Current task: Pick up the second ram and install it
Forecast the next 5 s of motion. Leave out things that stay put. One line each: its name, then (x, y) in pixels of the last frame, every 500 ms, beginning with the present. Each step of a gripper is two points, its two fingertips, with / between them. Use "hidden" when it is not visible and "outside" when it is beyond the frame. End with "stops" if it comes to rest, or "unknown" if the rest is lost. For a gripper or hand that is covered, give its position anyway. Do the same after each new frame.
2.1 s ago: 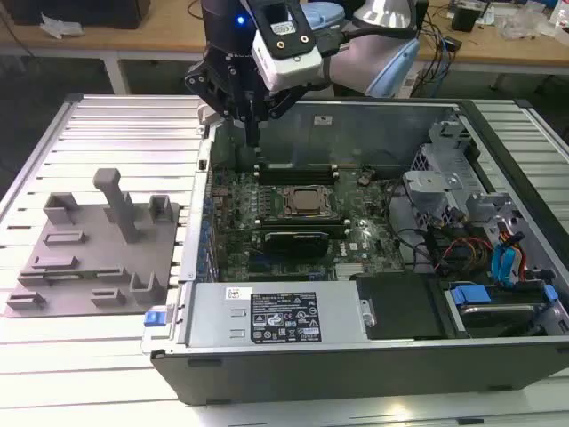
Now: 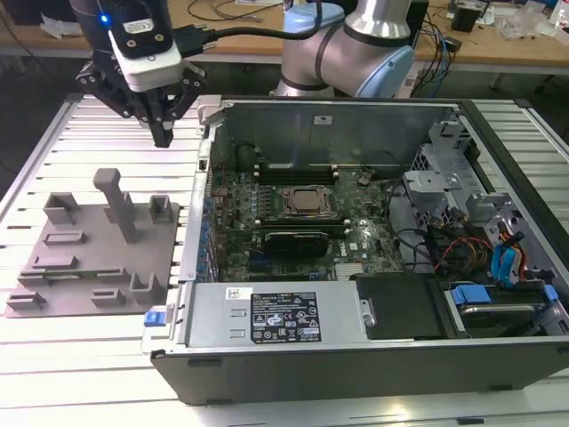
black two-finger gripper: (161, 146)/(164, 146) (143, 146)/(147, 146) (125, 147)/(129, 146) (108, 147)/(112, 146) (90, 147)/(94, 146) (76, 152)/(80, 150) (64, 158)/(69, 156) (53, 164)/(57, 162) (41, 171)/(46, 168) (36, 173)/(41, 171) (36, 173)/(41, 171)

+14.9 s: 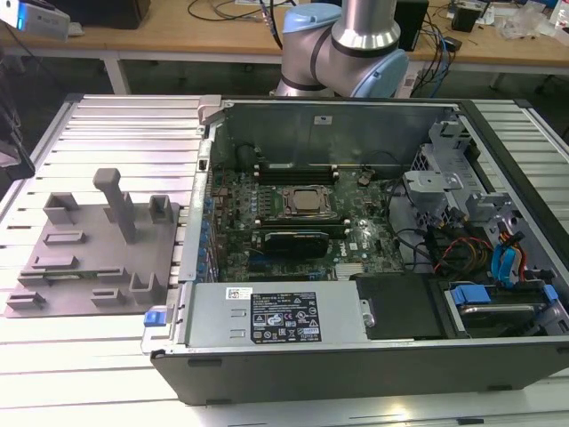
black two-finger gripper: (28, 177)/(31, 173) (28, 177)/(31, 173) (29, 177)/(32, 173) (30, 178)/(34, 173) (30, 178)/(34, 173) (28, 183)/(36, 170) (30, 190)/(40, 174) (36, 197)/(45, 181) (39, 201)/(49, 186) (42, 206)/(51, 191) (45, 210)/(54, 195)

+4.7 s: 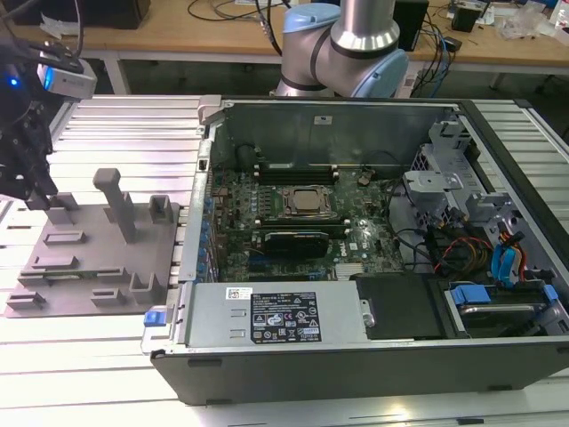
black two-finger gripper: (44, 208)/(52, 193) (46, 212)/(55, 197) (49, 215)/(57, 201) (51, 219)/(60, 205) (53, 222)/(61, 207) (55, 225)/(63, 210) (56, 228)/(64, 213) (58, 231)/(65, 216) (62, 235)/(69, 219) (64, 238)/(71, 223) (65, 241)/(72, 225)

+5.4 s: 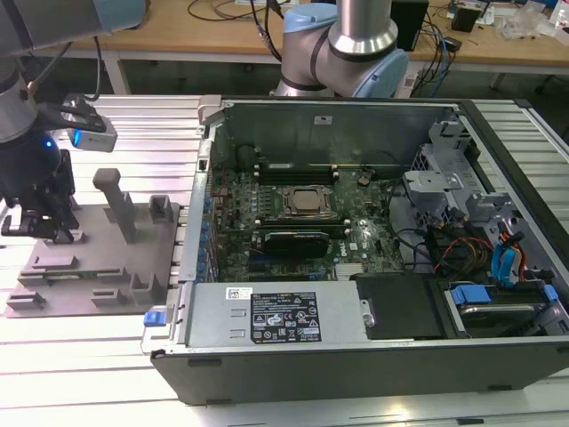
black two-finger gripper: (67, 243)/(74, 228) (67, 251)/(74, 236) (68, 260)/(75, 244) (69, 263)/(75, 247) (70, 266)/(76, 250) (70, 268)/(76, 252) (71, 270)/(77, 255) (72, 274)/(78, 259) (73, 279)/(80, 265) (74, 283)/(80, 269) (74, 283)/(80, 270)

